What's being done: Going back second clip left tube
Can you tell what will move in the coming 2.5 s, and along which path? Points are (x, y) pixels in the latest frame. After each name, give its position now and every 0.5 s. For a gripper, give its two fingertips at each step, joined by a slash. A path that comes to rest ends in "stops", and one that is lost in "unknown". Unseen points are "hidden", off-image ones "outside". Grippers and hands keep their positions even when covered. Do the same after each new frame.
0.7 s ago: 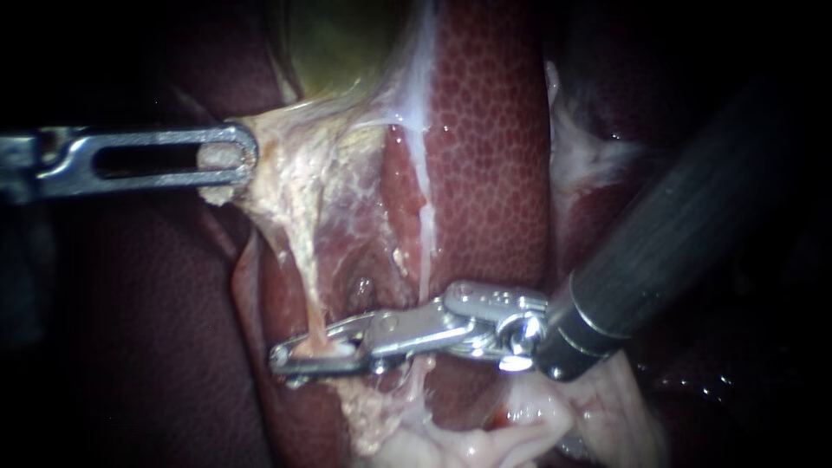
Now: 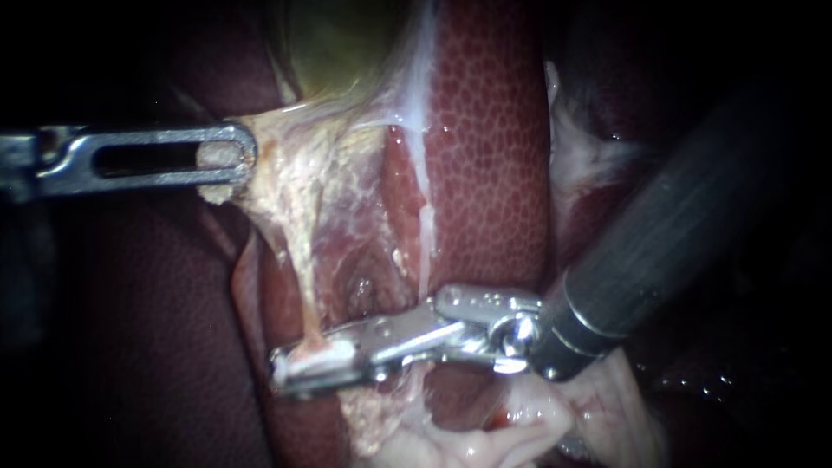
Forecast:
white surgical clip: (318, 356) (324, 349) (326, 351) (335, 351) (357, 350) (374, 350)
green gallbladder with pale duct: (320, 126) (320, 125) (320, 125) (325, 125) (341, 127) (354, 129)
left gripper: (256, 151)/(251, 164) (255, 149)/(249, 162) (254, 149)/(248, 162) (267, 153)/(261, 166) (309, 165)/(304, 178) (343, 177)/(338, 189)
right gripper: (272, 358)/(276, 386) (320, 300)/(324, 372) (417, 255)/(424, 333) (489, 223)/(499, 307) (494, 224)/(505, 310) (493, 226)/(504, 313)

